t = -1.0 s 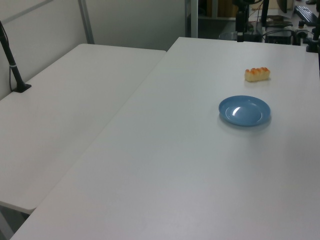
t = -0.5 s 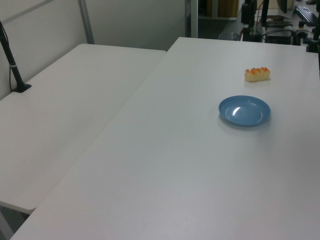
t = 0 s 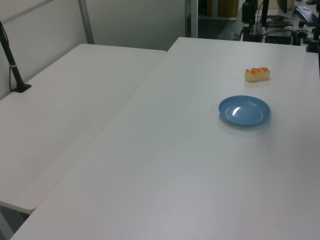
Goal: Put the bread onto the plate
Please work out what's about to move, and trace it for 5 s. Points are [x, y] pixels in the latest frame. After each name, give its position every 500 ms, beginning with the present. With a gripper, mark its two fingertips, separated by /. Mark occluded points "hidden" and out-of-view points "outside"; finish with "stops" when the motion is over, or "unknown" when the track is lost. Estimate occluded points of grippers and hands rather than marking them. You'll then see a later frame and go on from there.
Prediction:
bread: [257, 74] [257, 74] [257, 74] [257, 74] [257, 74] [257, 74] [258, 70] [255, 73] [246, 91] [243, 103] [240, 109]
gripper: [252, 25]/[247, 34] [251, 26]/[247, 35] [251, 24]/[248, 32] [245, 47]/[245, 56] [247, 59]/[250, 70] [248, 73]/[251, 83] [249, 73]/[250, 77] [247, 62]/[247, 65] [231, 88]/[230, 92] [233, 100]/[232, 105] [235, 96]/[231, 110]

